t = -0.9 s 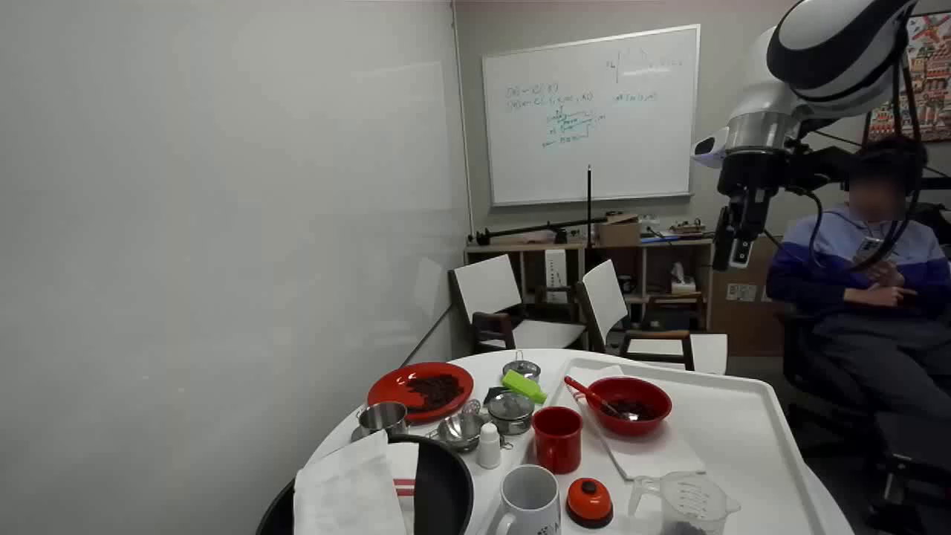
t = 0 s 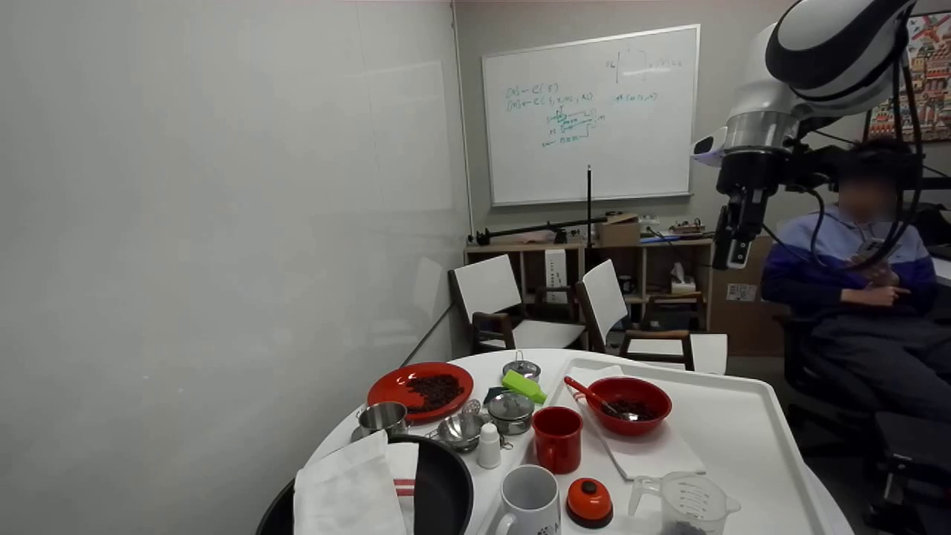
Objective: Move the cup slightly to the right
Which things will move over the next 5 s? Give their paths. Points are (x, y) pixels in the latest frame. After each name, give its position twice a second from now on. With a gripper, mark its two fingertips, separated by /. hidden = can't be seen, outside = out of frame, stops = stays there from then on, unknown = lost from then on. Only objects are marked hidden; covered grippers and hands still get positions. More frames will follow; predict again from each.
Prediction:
clear plastic measuring cup: (691, 508) (691, 508) (691, 508) (691, 508) (691, 508) (691, 508) (691, 508) (691, 508) (692, 508) (690, 499) (685, 431)
gripper: (720, 271)/(735, 270) (703, 316)/(715, 325) (670, 404)/(688, 431) (645, 427)/(654, 464) (647, 442)/(646, 483) (659, 455)/(660, 499) (659, 469)/(666, 517) (652, 474)/(658, 515) (655, 490)/(657, 505) (653, 482)/(655, 496) (650, 404)/(649, 414)

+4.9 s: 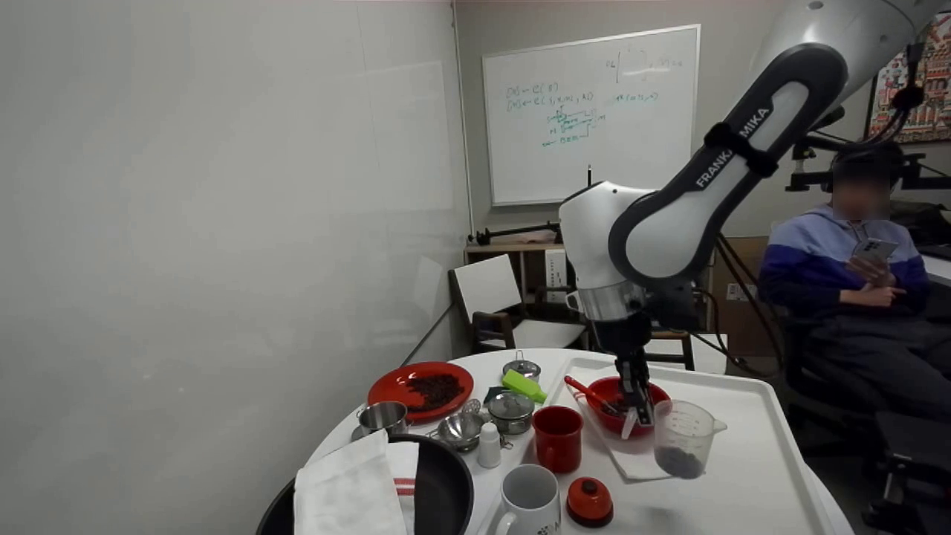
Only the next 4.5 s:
clear plastic measuring cup: (681, 437) (714, 390) (723, 394) (730, 403) (735, 414) (731, 444) stops
gripper: (647, 415)/(646, 426) (682, 367)/(679, 374) (706, 352)/(700, 358) (720, 355)/(711, 359) (715, 390)/(706, 395) (709, 417)/(700, 422) (717, 416)/(697, 427) (705, 393)/(676, 410) (682, 357)/(660, 375) (657, 352)/(643, 374)

